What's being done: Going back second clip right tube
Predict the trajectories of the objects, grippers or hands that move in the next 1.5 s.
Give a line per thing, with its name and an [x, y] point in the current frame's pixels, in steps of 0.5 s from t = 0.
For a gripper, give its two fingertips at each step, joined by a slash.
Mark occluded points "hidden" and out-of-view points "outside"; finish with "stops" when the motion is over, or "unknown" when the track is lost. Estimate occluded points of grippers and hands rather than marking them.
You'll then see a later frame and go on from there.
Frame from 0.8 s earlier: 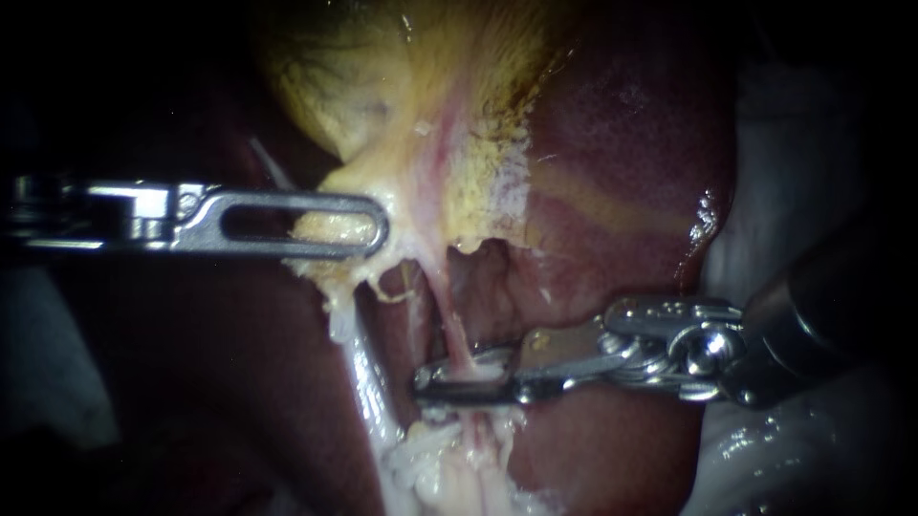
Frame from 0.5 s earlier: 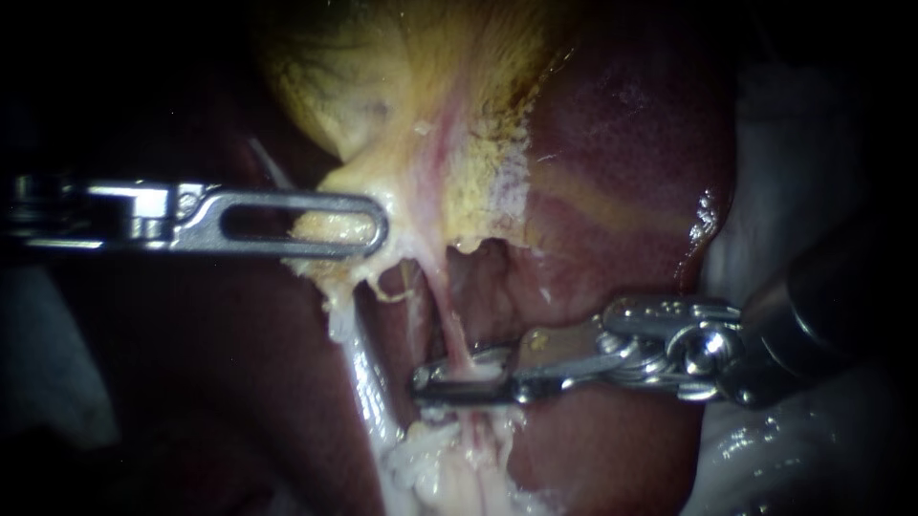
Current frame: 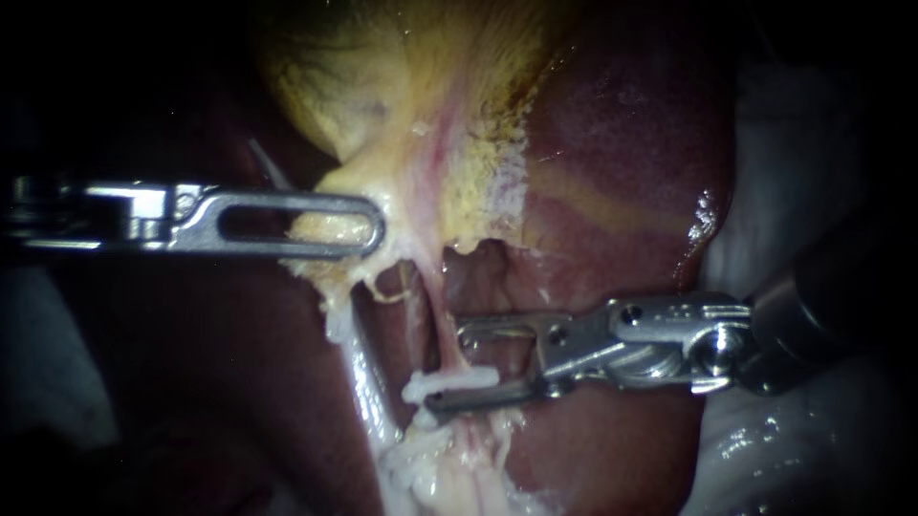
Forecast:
left gripper: [384, 228]/[379, 222] [383, 228]/[378, 222] [384, 229]/[378, 223] [419, 240]/[414, 229]
right gripper: [459, 330]/[429, 407] [495, 314]/[489, 404] [542, 258]/[548, 357] [564, 225]/[571, 328]

